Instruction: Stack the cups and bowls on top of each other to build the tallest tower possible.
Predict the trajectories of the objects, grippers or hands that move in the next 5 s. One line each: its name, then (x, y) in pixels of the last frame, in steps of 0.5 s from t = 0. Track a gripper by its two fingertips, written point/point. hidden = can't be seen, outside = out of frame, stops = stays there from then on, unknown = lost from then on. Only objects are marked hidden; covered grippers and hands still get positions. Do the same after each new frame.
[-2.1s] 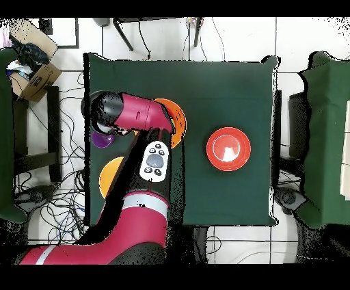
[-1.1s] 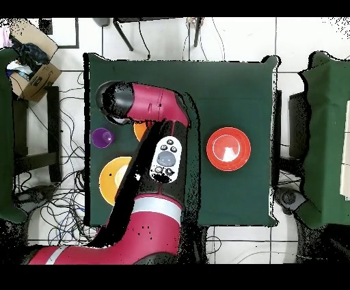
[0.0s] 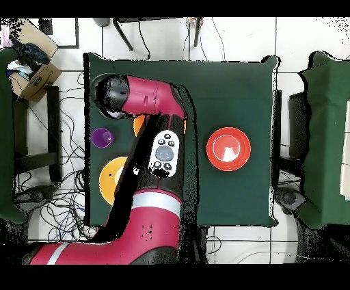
gripper: (130, 101)/(138, 109) (123, 103)/(132, 110) (114, 105)/(124, 112) (104, 110)/(114, 117) (92, 118)/(102, 124) (87, 123)/(97, 128) (94, 122)/(104, 127) (101, 123)/(111, 128) (105, 125)/(114, 130) (106, 125)/(115, 130) (110, 126)/(119, 131)

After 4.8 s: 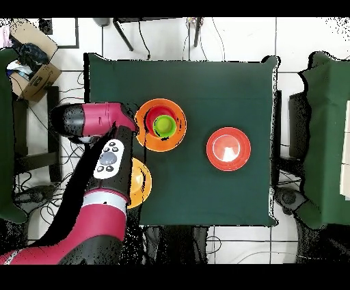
gripper: (107, 126)/(116, 131) (113, 126)/(122, 131) (112, 122)/(121, 128) (110, 119)/(119, 126) (106, 121)/(115, 128) (99, 126)/(109, 132) (100, 129)/(109, 135) (103, 131)/(113, 136) (106, 130)/(115, 135) stops

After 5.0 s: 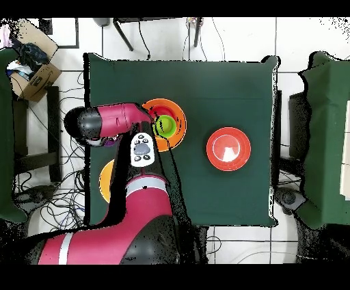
gripper: (108, 129)/(117, 133) (108, 131)/(118, 135) (108, 134)/(118, 138) (108, 134)/(118, 138) (109, 136)/(118, 139) (112, 137)/(112, 137) (111, 136)/(111, 136) (109, 133)/(109, 133) (103, 124)/(103, 124) (96, 111)/(96, 111) (114, 103)/(114, 103)

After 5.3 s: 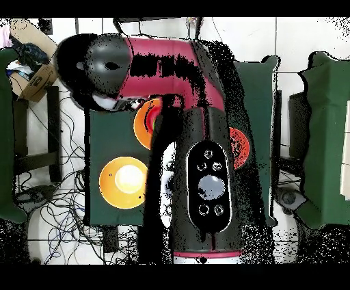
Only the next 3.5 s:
gripper: (127, 97)/(127, 97) (151, 88)/(151, 88) (165, 86)/(165, 86) (173, 84)/(173, 84) (178, 84)/(178, 84) (180, 82)/(180, 82) (180, 82)/(180, 82) (181, 84)/(181, 84)

